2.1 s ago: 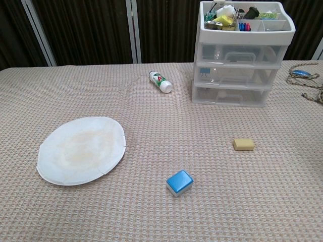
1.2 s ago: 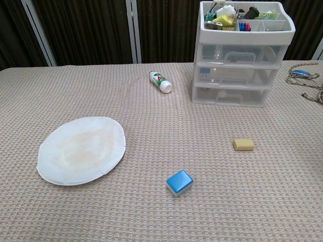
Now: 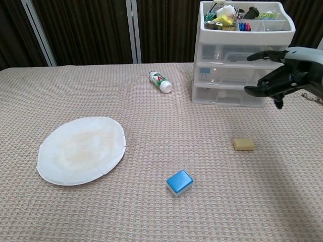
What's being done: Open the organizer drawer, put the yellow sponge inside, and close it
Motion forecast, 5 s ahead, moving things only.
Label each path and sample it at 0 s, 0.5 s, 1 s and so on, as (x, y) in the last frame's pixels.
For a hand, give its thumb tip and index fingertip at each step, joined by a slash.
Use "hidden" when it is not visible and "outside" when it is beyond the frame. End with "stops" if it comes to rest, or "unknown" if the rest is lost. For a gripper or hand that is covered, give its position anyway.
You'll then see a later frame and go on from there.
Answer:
five-fingered robot hand: (245, 89)/(247, 59) (218, 80)/(227, 63) (218, 76)/(228, 62) (220, 70)/(230, 60) (220, 65)/(228, 60) (218, 65)/(227, 62) (217, 67)/(226, 65) (220, 78)/(229, 76) (229, 69)/(233, 56) (241, 60)/(241, 41) (251, 58)/(250, 40)

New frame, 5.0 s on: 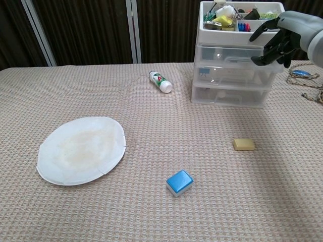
clear plastic organizer drawer: (242, 55) (242, 55) (243, 58) (245, 60) (249, 66) (251, 69) stops
five-fingered robot hand: (251, 58)/(250, 40) (251, 62)/(250, 48) (252, 66)/(251, 58) (256, 68)/(254, 62) (265, 75)/(262, 67) (273, 76)/(271, 51) (277, 99)/(272, 66) (277, 137)/(268, 106) (270, 148)/(263, 122) (258, 152)/(255, 132) (251, 150)/(249, 136)

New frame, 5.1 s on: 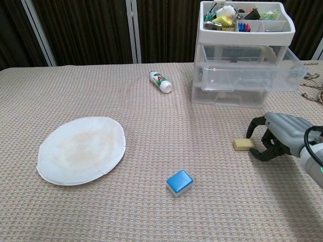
yellow sponge: (244, 145) (241, 142) (242, 122) (271, 49) (272, 34) (268, 59) (266, 82) (266, 82) (266, 82) (266, 81) (262, 72)
five-fingered robot hand: (250, 150)/(248, 137) (248, 147)/(247, 136) (250, 129)/(248, 116) (280, 59)/(279, 43) (282, 39)/(282, 23) (280, 44)/(279, 25) (279, 65)/(268, 32) (285, 112)/(252, 63) (291, 144)/(247, 103) (281, 135)/(240, 98) (275, 124)/(237, 86)

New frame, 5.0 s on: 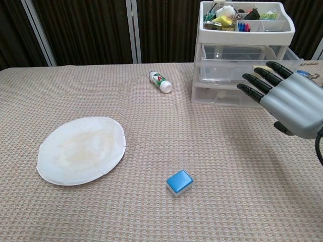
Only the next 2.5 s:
yellow sponge: (262, 72) (258, 63) (255, 58) stops
clear plastic organizer drawer: (248, 64) (244, 58) (241, 54) stops
five-fingered robot hand: (275, 124)/(237, 86) (269, 115)/(235, 77) (264, 108)/(233, 71) (262, 107)/(232, 67) (281, 112)/(254, 56) (309, 114)/(285, 41)

